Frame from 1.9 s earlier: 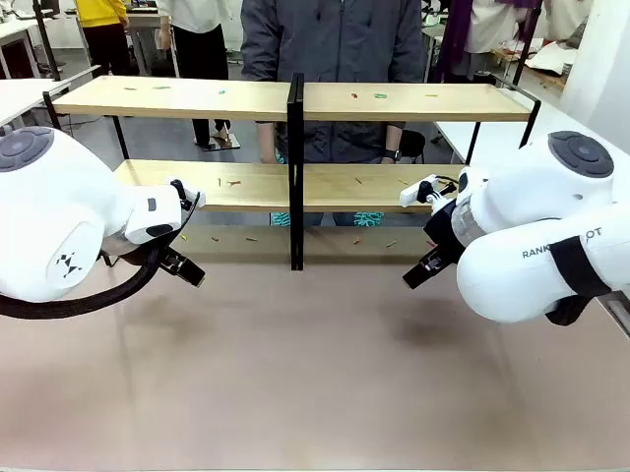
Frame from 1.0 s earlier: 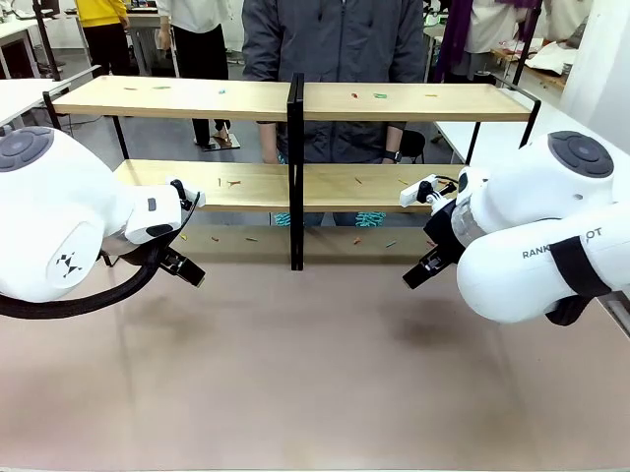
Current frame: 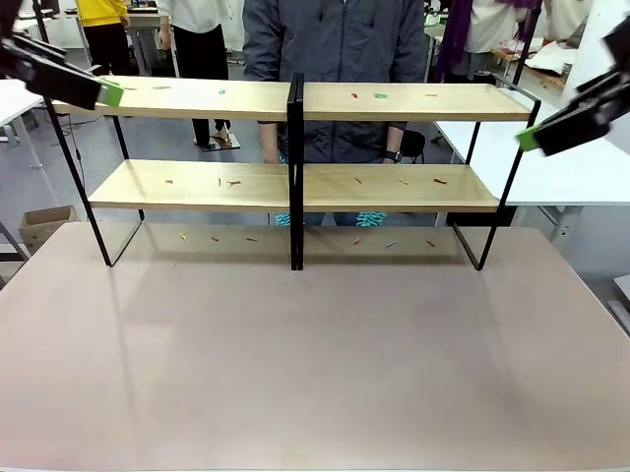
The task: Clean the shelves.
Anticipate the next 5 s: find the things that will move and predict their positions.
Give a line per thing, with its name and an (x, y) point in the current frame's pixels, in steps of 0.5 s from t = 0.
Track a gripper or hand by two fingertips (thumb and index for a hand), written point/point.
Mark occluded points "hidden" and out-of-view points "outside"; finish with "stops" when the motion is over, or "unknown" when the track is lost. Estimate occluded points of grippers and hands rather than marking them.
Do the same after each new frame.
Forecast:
turquoise microfiber duster: (372, 202) (370, 200) (355, 180) (341, 105) (346, 18) (367, 10) (388, 8) (408, 27) (405, 34) stops
hand on the right: (375, 187)/(379, 200) (374, 183)/(378, 196) (366, 156)/(370, 170) (359, 100)/(359, 112) (360, 14)/(346, 29) (358, 0)/(351, 7) (372, 10)/(364, 23) (377, 28)/(366, 39) stops
robot's left gripper: (127, 107)/(78, 72) (136, 115)/(92, 86) (141, 89)/(97, 76) (139, 86)/(90, 80) (139, 101)/(87, 93) (130, 93)/(77, 82) (132, 97)/(80, 87) (131, 97)/(79, 87) (135, 98)/(83, 89) stops
robot's right gripper: (575, 99)/(521, 139) (565, 110)/(513, 146) (566, 113)/(514, 147) (563, 110)/(511, 144) (557, 103)/(502, 134) (549, 105)/(494, 135) (558, 140)/(494, 149) (567, 127)/(500, 123) (571, 89)/(503, 82) (558, 95)/(491, 89) (527, 102)/(463, 100)

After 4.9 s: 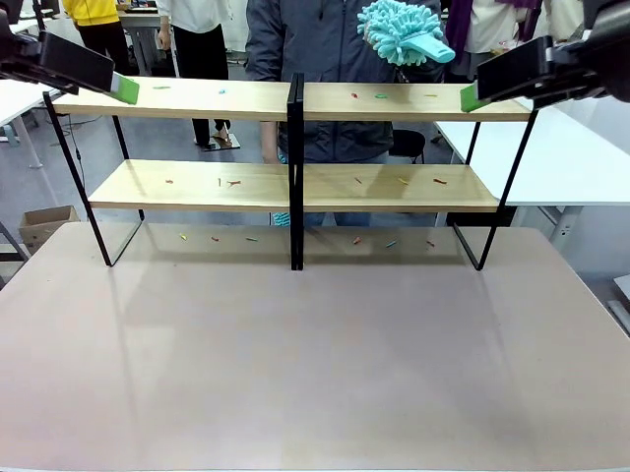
turquoise microfiber duster: (403, 31) (401, 33) (401, 31) (403, 31) (404, 29) (404, 28) (406, 27) (428, 16) hidden hidden hidden
turquoise microfiber duster: (282, 199) (282, 199) (282, 199) (282, 199) (282, 199) (282, 199) (282, 199) (288, 203) (296, 212) (286, 219) (282, 219)
hand on the left: (280, 183)/(274, 195) (280, 183)/(274, 195) (280, 183)/(274, 195) (280, 183)/(274, 195) (280, 183)/(274, 195) (280, 183)/(274, 195) (280, 183)/(274, 195) (286, 183)/(280, 195) (292, 188)/(286, 200) (282, 207)/(275, 216) (277, 214)/(271, 223)
hand on the right: (379, 27)/(371, 38) (379, 28)/(371, 39) (379, 27)/(371, 38) (381, 26)/(373, 38) (382, 25)/(374, 37) (382, 24)/(374, 35) (385, 23)/(377, 35) (398, 49)/(395, 61) (407, 155)/(410, 167) (395, 204)/(399, 215) (379, 212)/(382, 223)
robot's right gripper: (531, 103)/(466, 100) (527, 101)/(463, 100) (502, 99)/(454, 83) (503, 50)/(482, 2) (445, 68)/(431, 14) (419, 50)/(414, 28) (418, 41)/(418, 39) (421, 46)/(419, 39) outside outside outside

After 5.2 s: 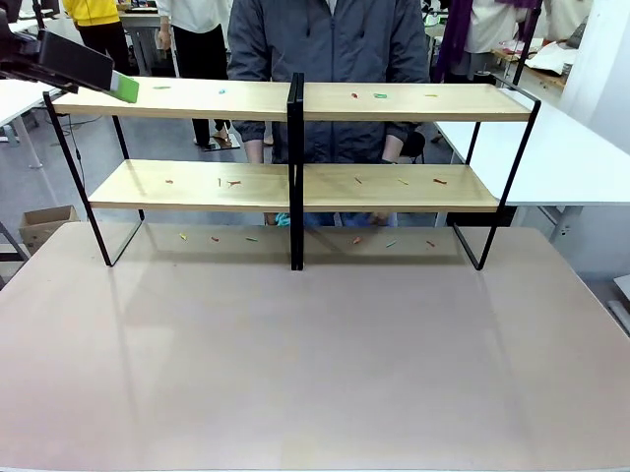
turquoise microfiber duster: hidden hidden (624, 108) (600, 261) (571, 339) (526, 311) (485, 314) (560, 331) (490, 291) (430, 298) (411, 284)
turquoise microfiber duster: (282, 218) (315, 167) (337, 180) (281, 157) (277, 187) (262, 195) (212, 198) (160, 207) (145, 213) (141, 211) (149, 210)
hand on the left: (278, 213)/(273, 223) (302, 163)/(297, 174) (302, 146)/(294, 153) (282, 123)/(275, 133) (276, 143)/(266, 147) (266, 153)/(258, 156) (227, 155)/(217, 157) (199, 158)/(188, 161) (197, 161)/(185, 163) (201, 161)/(189, 163) (209, 162)/(197, 163)
hand on the right: (371, 212)/(373, 222) (317, 162)/(314, 177) (352, 178)/(355, 193) (391, 183)/(393, 197) (380, 169)/(384, 182) stops
robot's right gripper: outside outside outside outside outside (605, 346)/(602, 347) (535, 344)/(532, 345) outside (570, 320)/(567, 320) (491, 329)/(487, 330) (455, 314)/(451, 314)

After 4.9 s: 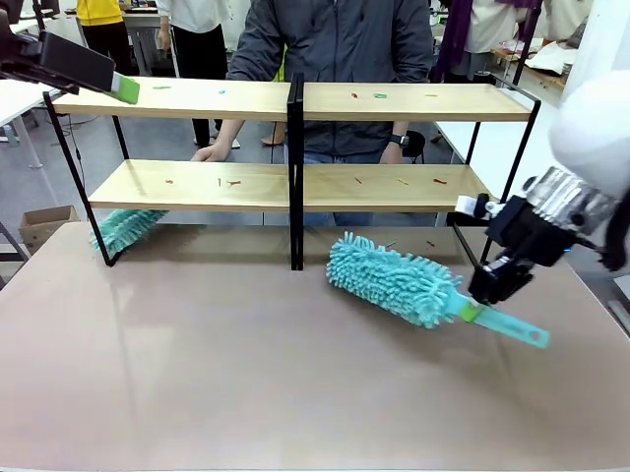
turquoise microfiber duster: (418, 289) (379, 264) (397, 260) (455, 259) (456, 250) (445, 289) (494, 226) (559, 135) (623, 44) stops
turquoise microfiber duster: (140, 211) (187, 203) (273, 206) (274, 218) hidden hidden hidden hidden (331, 140) (384, 145) (427, 151)
hand on the left: (204, 161)/(192, 163) (231, 163)/(219, 164) (268, 170)/(258, 173) (265, 196)/(263, 209) (261, 211)/(257, 222) (262, 214)/(258, 223) (280, 177)/(275, 186) (302, 130)/(296, 140) (324, 84)/(317, 93) (351, 88)/(348, 101) (377, 95)/(384, 119)
hand on the right: (377, 170)/(381, 183) (377, 170)/(381, 183) (373, 173)/(377, 186) (372, 177)/(375, 190) (376, 203)/(379, 216) (376, 200)/(379, 212) (378, 192)/(381, 204) (380, 184)/(383, 197) (383, 177)/(386, 190) stops
robot's right gripper: (470, 320)/(466, 320) (420, 293)/(416, 293) (427, 290)/(422, 288) (476, 304)/(470, 301) (462, 273)/(456, 270) (463, 314)/(457, 312) outside outside outside outside outside

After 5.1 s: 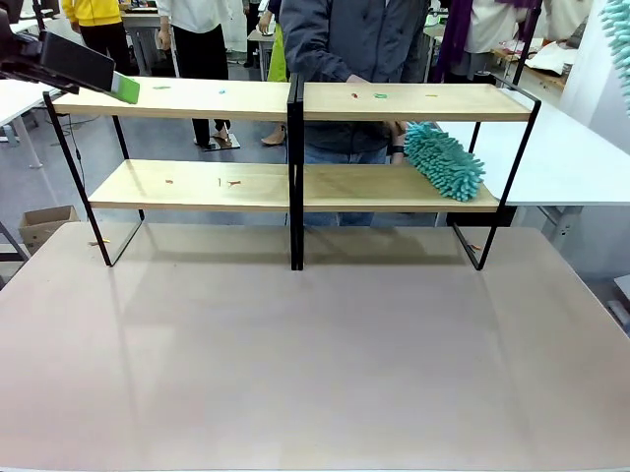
turquoise microfiber duster: (622, 47) (622, 42) (622, 43) (622, 46) (573, 93) (408, 219) (375, 252) (257, 258) (236, 252) (202, 208) (217, 194)
turquoise microfiber duster: (434, 152) (462, 156) (432, 169) (387, 186) (324, 204) hidden hidden (315, 179) (374, 41) (347, 28) (381, 37)
hand on the left: (382, 96)/(392, 124) (402, 111)/(416, 131) (374, 129)/(381, 145) (333, 148)/(330, 160) (289, 179)/(281, 189) (273, 210)/(270, 220) (269, 198)/(264, 209) (293, 144)/(284, 154) (323, 48)/(313, 59) (309, 23)/(306, 39) outside
hand on the right: (387, 175)/(390, 188) (388, 176)/(391, 189) (386, 179)/(389, 192) (383, 183)/(386, 196) (380, 189)/(383, 202) outside (380, 205)/(382, 217) outside outside outside outside
robot's right gripper: outside outside outside outside outside (495, 287)/(497, 292) (481, 304)/(480, 308) (317, 296)/(313, 298) (302, 292)/(297, 294) (235, 251)/(228, 250) (228, 233)/(220, 231)

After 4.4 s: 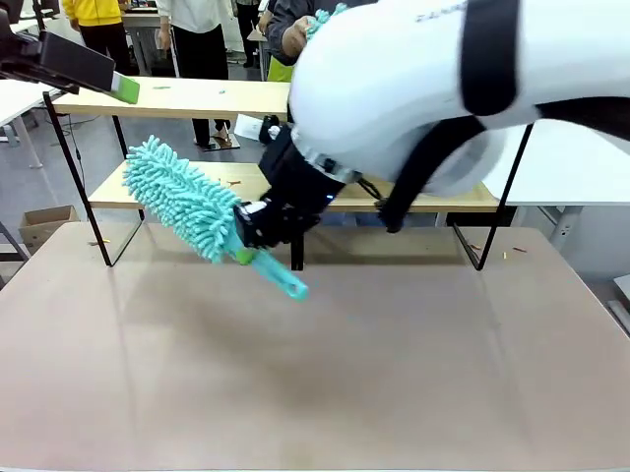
turquoise microfiber duster: (199, 210) (214, 196) (228, 183) (235, 179) (209, 185) (206, 206) (213, 231) (246, 254) (358, 267) (366, 260) hidden
turquoise microfiber duster: (340, 26) (374, 35) (409, 45) hidden (522, 128) hidden hidden hidden hidden hidden (283, 62)
hand on the left: (309, 23)/(306, 39) outside outside (430, 31)/(425, 45) outside outside outside (283, 191)/(277, 202) (275, 193)/(269, 205) (268, 173)/(261, 183) (239, 58)/(227, 68)
hand on the right: outside outside outside (425, 190)/(426, 203) (427, 189)/(428, 202) (420, 193)/(419, 206) (410, 198)/(408, 210) (401, 204)/(398, 216) (393, 213)/(390, 224) (392, 213)/(391, 225) (386, 205)/(380, 216)
robot's right gripper: (246, 258)/(239, 258) (227, 233)/(220, 231) (231, 227)/(224, 224) (243, 216)/(237, 213) (213, 222)/(207, 219) (186, 234)/(179, 232) (255, 238)/(250, 235) (317, 270)/(314, 268) (448, 313)/(446, 314) (467, 284)/(466, 284) outside

